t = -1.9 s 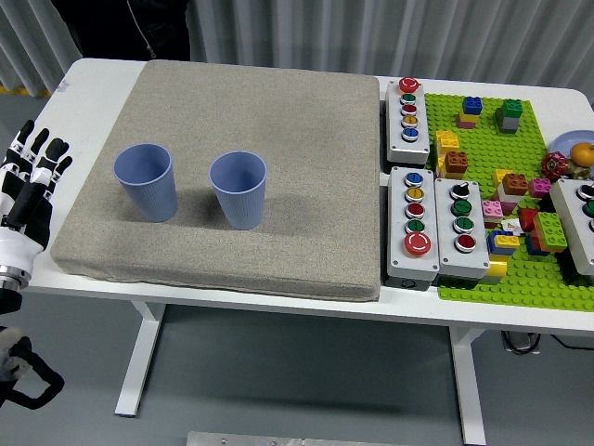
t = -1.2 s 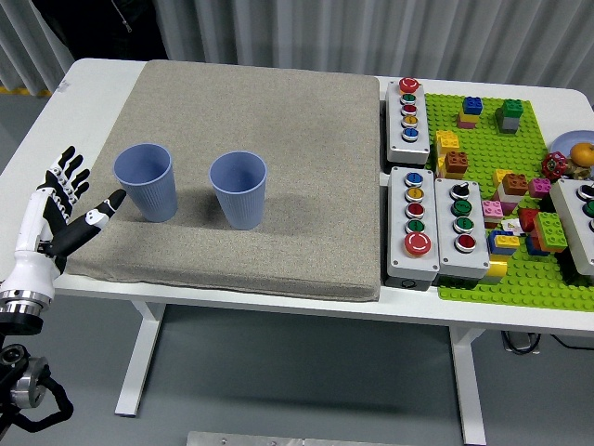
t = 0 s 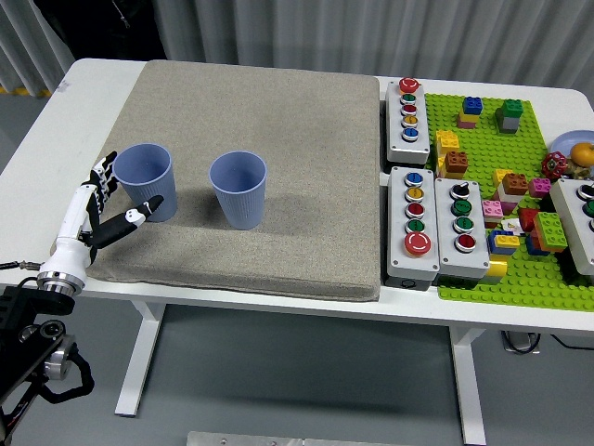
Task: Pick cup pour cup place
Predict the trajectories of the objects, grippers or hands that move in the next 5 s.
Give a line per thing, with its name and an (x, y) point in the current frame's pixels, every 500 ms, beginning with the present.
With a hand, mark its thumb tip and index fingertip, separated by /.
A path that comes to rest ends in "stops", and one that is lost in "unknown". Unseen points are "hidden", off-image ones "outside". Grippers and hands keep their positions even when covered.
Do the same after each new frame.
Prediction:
blue plastic cup: (148, 181) (148, 181) (148, 181) (148, 181) (148, 181) (148, 181) (148, 181) (148, 181) (149, 183) (152, 176) (157, 136)
five-fingered robot hand: (161, 198)/(115, 153) (164, 194)/(120, 151) (170, 193)/(127, 151) (174, 192)/(134, 153) (176, 190)/(140, 154) (178, 187)/(143, 154) (180, 185)/(146, 153) (178, 184)/(147, 152) (178, 185)/(148, 154) (182, 178)/(151, 145) (190, 152)/(154, 106)

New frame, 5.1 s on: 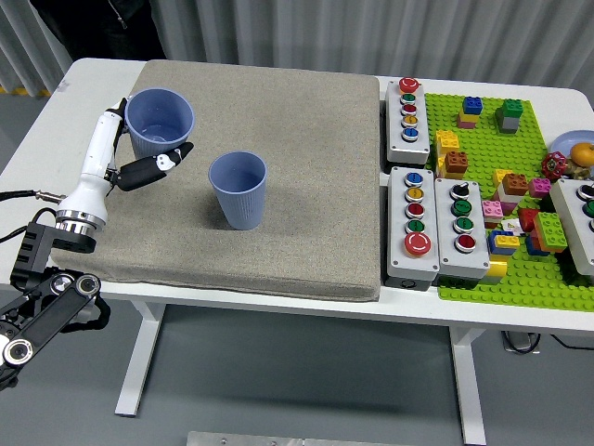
blue plastic cup: (159, 126) (178, 119) (182, 120) (193, 123) (198, 127) (199, 128) (199, 128) (199, 132) (200, 134) (199, 133) (197, 128)
five-fingered robot hand: (191, 146)/(154, 97) (207, 146)/(180, 85) (210, 150)/(187, 86) (216, 156)/(201, 90) (220, 161)/(210, 94) (219, 162)/(213, 95) (217, 161)/(213, 95) (214, 164)/(215, 99) (213, 164)/(216, 100) (213, 163)/(216, 100) (210, 159)/(213, 96)

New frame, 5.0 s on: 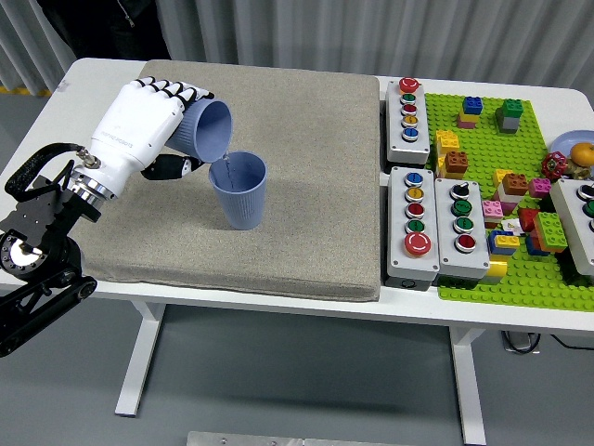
blue plastic cup: (197, 128) (212, 147) (210, 145) (210, 140) (211, 140) (211, 138) (207, 130) (185, 96) (145, 57) (111, 66) (102, 99)
five-fingered robot hand: (210, 159)/(213, 96) (220, 175)/(230, 114) (218, 174)/(228, 113) (217, 169)/(229, 108) (218, 169)/(229, 107) (217, 166)/(230, 106) (214, 160)/(226, 97) (205, 128)/(199, 59) (181, 85)/(145, 19) (144, 72)/(97, 37) (130, 87)/(88, 75)

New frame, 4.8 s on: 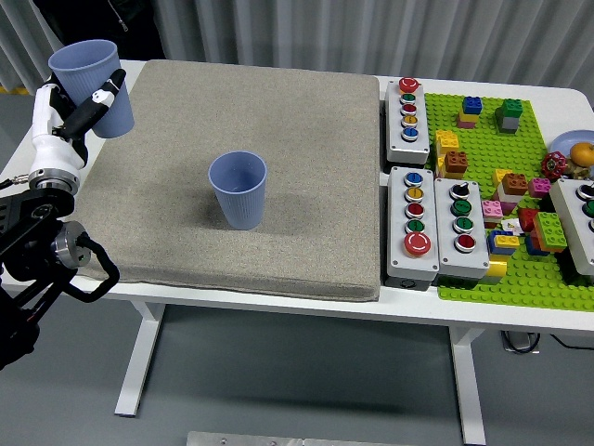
blue plastic cup: (94, 86) (114, 119) (122, 149) (124, 166) (128, 171) (134, 176) (136, 177) (141, 179) (146, 183) stops
five-fingered robot hand: (122, 72)/(78, 61) (143, 108)/(102, 96) (151, 138)/(112, 127) (153, 155)/(115, 145) (158, 162)/(120, 150) (164, 167)/(126, 152) (165, 169)/(128, 151) (169, 172)/(131, 145) (176, 178)/(131, 142) (175, 182)/(127, 143) (169, 182)/(121, 144)

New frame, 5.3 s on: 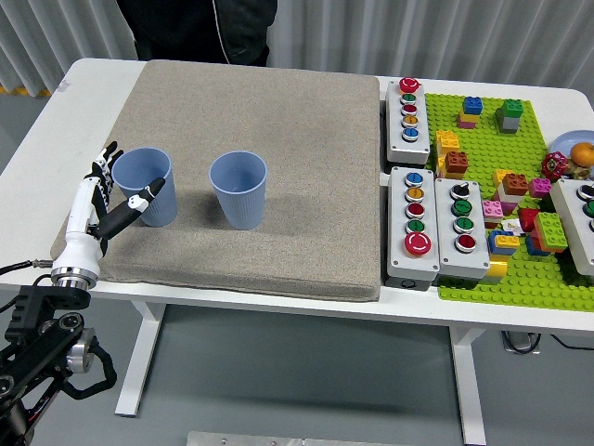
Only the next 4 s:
five-fingered robot hand: (162, 179)/(115, 143) (35, 68)/(38, 63) (21, 88)/(13, 75) (21, 99)/(11, 85) (20, 105)/(10, 90) (20, 105)/(10, 90) (19, 103)/(9, 88) (21, 99)/(10, 84) (21, 95)/(11, 80)

